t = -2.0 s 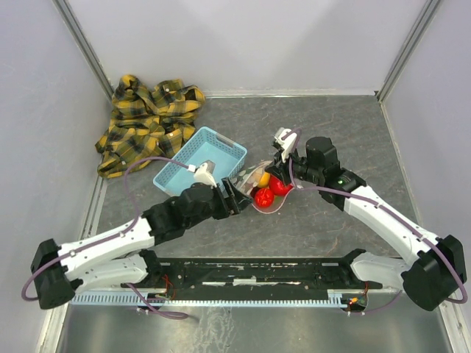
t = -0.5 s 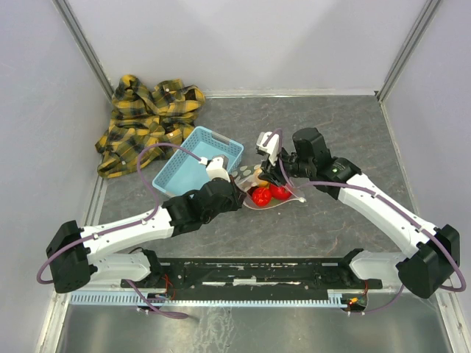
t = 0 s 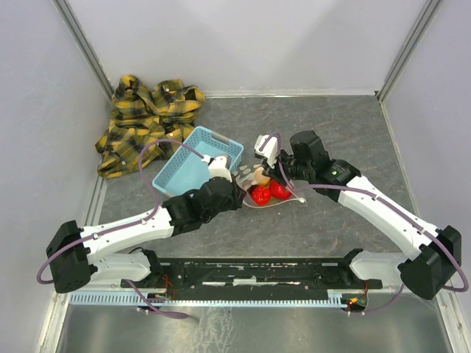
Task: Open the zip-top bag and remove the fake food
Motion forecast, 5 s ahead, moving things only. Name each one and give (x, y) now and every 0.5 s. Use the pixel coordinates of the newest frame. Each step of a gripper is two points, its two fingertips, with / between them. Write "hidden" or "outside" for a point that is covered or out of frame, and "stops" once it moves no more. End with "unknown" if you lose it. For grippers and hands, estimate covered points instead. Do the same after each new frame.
clear polka-dot zip-top bag: (266, 187) (284, 181) (273, 184) (263, 189) (263, 188) (264, 188) stops
red-orange fake pear: (261, 195) (274, 178) (265, 184) (256, 192) (255, 190) (255, 191) (256, 191) (257, 191) (257, 190) stops
red fake tomato: (280, 189) (286, 193) (283, 194) (274, 200) (273, 200) (273, 200) (273, 201) (273, 202) (272, 202) (270, 202) (268, 201)
yellow-orange fake peach: (261, 176) (287, 174) (276, 177) hidden hidden hidden hidden hidden hidden hidden hidden
robot's left gripper: (244, 191)/(244, 191) (262, 154)/(262, 154) (253, 168)/(253, 168) (232, 188)/(233, 188) (219, 181)/(231, 185) (237, 183)/(246, 184) (240, 192)/(250, 191) (245, 194)/(258, 192) (244, 195)/(258, 192) (243, 191)/(257, 187) (245, 190)/(259, 185)
robot's right gripper: (263, 172)/(263, 172) (282, 149)/(282, 149) (273, 166)/(273, 166) (259, 173)/(259, 173) (257, 174)/(257, 174) (257, 177)/(257, 177) (258, 177)/(258, 177) (258, 178)/(258, 178) (258, 181)/(258, 181) stops

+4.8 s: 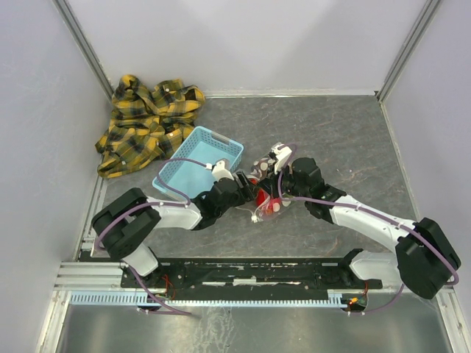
red-orange fake pear: (257, 188) (258, 186) (260, 184) (262, 182) (261, 180) (257, 183) (253, 189) (253, 195) (250, 192) (234, 181) (215, 170)
robot's left gripper: (244, 192)/(258, 187) (245, 190)/(260, 183) (247, 188)/(260, 180) (251, 184)/(261, 178) (249, 183)/(260, 178) (247, 187)/(258, 184) (245, 191)/(257, 188) (245, 196)/(257, 194) (243, 195)/(254, 193) (228, 188)/(240, 186) (203, 174)/(216, 171)
robot's right gripper: (257, 183)/(257, 183) (257, 184)/(257, 184) (258, 184)/(258, 184) (258, 185)/(258, 185) (259, 185)/(259, 185) (262, 185)/(262, 185) (264, 187)/(264, 187) stops

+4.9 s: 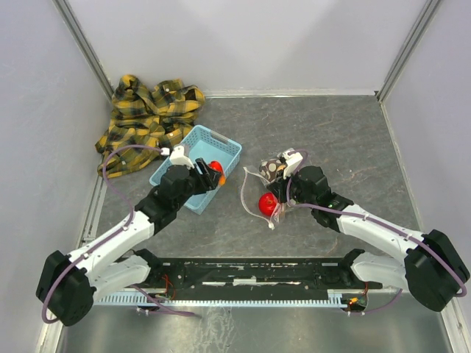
red-orange fake pear: (216, 172) (213, 166) (210, 160) (209, 153) (207, 148) stops
robot's left gripper: (207, 176)/(220, 173) (199, 168)/(210, 163) (200, 164)/(209, 156) (199, 158)/(210, 146) (197, 151)/(208, 139) (196, 151)/(207, 141) (198, 156)/(209, 147) (208, 164)/(217, 158) (223, 175)/(231, 175) (243, 192)/(252, 203) (253, 197)/(262, 213)

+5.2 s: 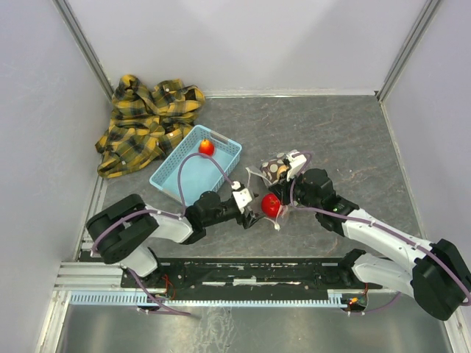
red fake tomato: (272, 205) (272, 205) (272, 205) (272, 205) (272, 205) (270, 207) (266, 209) (260, 205) (251, 194) (234, 177) (221, 162)
robot's left gripper: (259, 196)/(267, 213) (267, 192)/(275, 212) (269, 194)/(277, 216) (272, 196)/(280, 217) (274, 197)/(282, 216) (270, 198)/(278, 217) (265, 200)/(273, 220) (258, 199)/(268, 216) (246, 188)/(259, 202) (227, 175)/(242, 183) (214, 163)/(229, 165)

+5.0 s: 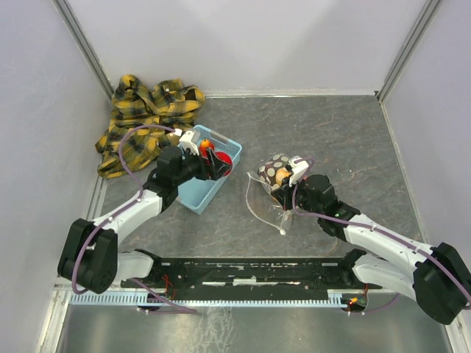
robot's left gripper: (215, 163)/(229, 165) (208, 160)/(223, 156) (211, 160)/(226, 155) (210, 159)/(226, 153) (208, 152)/(225, 147) (196, 153)/(209, 146) (201, 158)/(211, 154) (232, 185)/(237, 185) (246, 196)/(251, 196) (256, 198)/(261, 198) (256, 202)/(263, 201)
robot's right gripper: (272, 192)/(272, 192) (271, 192)/(271, 192) (271, 193)/(271, 193) (271, 193)/(271, 193) (271, 193)/(271, 193) (271, 193)/(271, 193) (271, 193)/(271, 193) (269, 193)/(269, 193) (266, 188)/(266, 188) (262, 187)/(262, 187) (257, 187)/(257, 187)

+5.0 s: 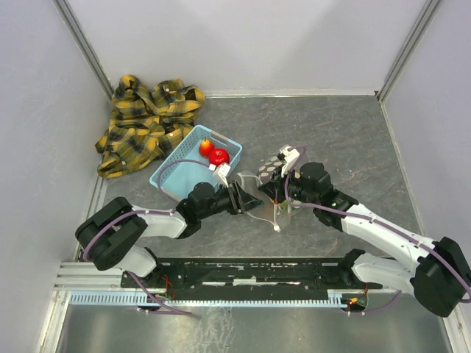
yellow-orange fake peach: hidden hidden hidden hidden (280, 185) (282, 185) (281, 186) (277, 188) (272, 191) (265, 193) (263, 193)
orange-green fake mango: (280, 200) (277, 203) (276, 203) (275, 202) (274, 201) (274, 201) (273, 201) (270, 204) (265, 208) (261, 213) (260, 213)
robot's right gripper: (258, 188)/(258, 188) (251, 186)/(251, 186) (251, 185)/(251, 185) (251, 185)/(256, 180) (281, 178)/(290, 174) (294, 192)/(295, 191) (290, 197)/(290, 197) (288, 201)/(288, 201) (278, 205)/(278, 205) (268, 205)/(268, 205) (265, 204)/(266, 204)

